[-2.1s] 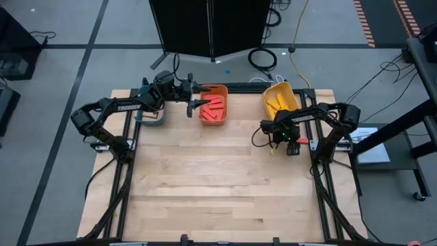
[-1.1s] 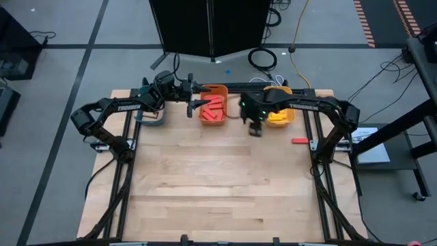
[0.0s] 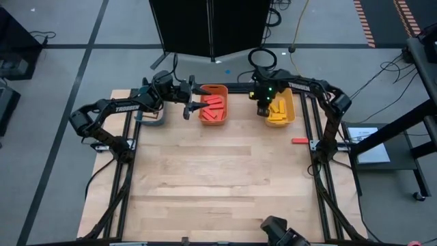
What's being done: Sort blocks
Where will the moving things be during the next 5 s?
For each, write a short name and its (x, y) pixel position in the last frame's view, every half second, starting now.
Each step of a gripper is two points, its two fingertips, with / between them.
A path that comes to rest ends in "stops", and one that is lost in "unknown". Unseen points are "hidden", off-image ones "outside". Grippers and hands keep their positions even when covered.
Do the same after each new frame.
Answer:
yellow basket: (279, 107) (286, 106) stops
robot's right gripper: (258, 108)/(258, 108) (265, 115)/(265, 115) (259, 108)/(259, 108) (283, 96)/(283, 96) (294, 120)/(294, 120) (276, 119)/(276, 119) (280, 98)/(280, 98) (288, 94)/(288, 94) (293, 94)/(293, 94) (285, 101)/(285, 101) (286, 132)/(286, 132)

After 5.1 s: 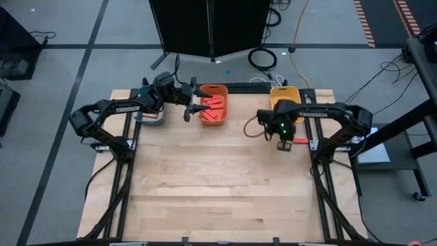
red block: (300, 141) (300, 141) (301, 141) (301, 144) (300, 146) (295, 146) (284, 139) (249, 125) (237, 121) (224, 116) (217, 113)
yellow basket: (287, 107) (287, 106) (287, 106) (288, 106) (290, 107) (290, 111) (288, 114) stops
robot's left gripper: (212, 98)/(211, 107) (212, 97)/(211, 107) (212, 97)/(211, 107) (212, 97)/(211, 107) (212, 97)/(211, 107) (212, 97)/(211, 107) (212, 97)/(211, 107) (217, 108)/(213, 118) (226, 111)/(224, 121) stops
robot's right gripper: (290, 138)/(290, 138) (295, 144)/(296, 139) (297, 146)/(297, 138) (297, 146)/(296, 140) (297, 151)/(296, 147) (293, 149)/(292, 145) (285, 144)/(285, 139) (240, 123)/(240, 118) (223, 119)/(223, 114) (221, 115)/(222, 110) (222, 116)/(223, 110)

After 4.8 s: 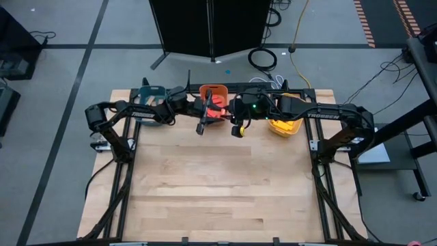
red block: (217, 113) (215, 109) (213, 97) (217, 98) stops
yellow basket: (287, 115) (287, 115) (287, 115) (287, 115) (287, 115) (287, 115) (287, 115) (287, 115) (287, 113) (286, 110) (285, 107)
robot's left gripper: (226, 112)/(225, 120) (226, 111)/(226, 116) (216, 94)/(218, 97) (211, 93)/(216, 99) stops
robot's right gripper: (222, 115)/(223, 110) (224, 111)/(226, 103) (236, 108)/(241, 98) (240, 111)/(245, 101) (267, 100)/(276, 95) (292, 107)/(292, 107) (291, 104)/(291, 104) (288, 103)/(288, 103) (282, 95)/(282, 95) (277, 93)/(277, 93) (268, 101)/(268, 101)

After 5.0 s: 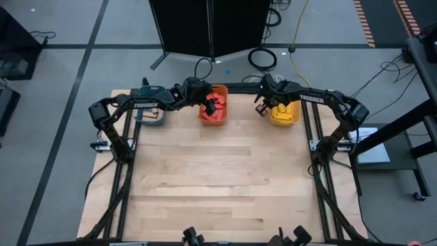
robot's left gripper: (213, 91)/(217, 98) (212, 92)/(217, 99) (212, 91)/(217, 99) (212, 93)/(217, 100) (207, 126)/(208, 136) (188, 131)/(188, 140) (182, 134)/(182, 143) (182, 133)/(183, 142) (178, 129)/(180, 138) stops
robot's right gripper: (268, 101)/(268, 101) (269, 109)/(269, 109) (272, 110)/(272, 110) (259, 106)/(259, 106) (246, 133)/(246, 133) (248, 142)/(248, 142) (265, 142)/(265, 142) (268, 140)/(268, 140) (271, 135)/(271, 135) stops

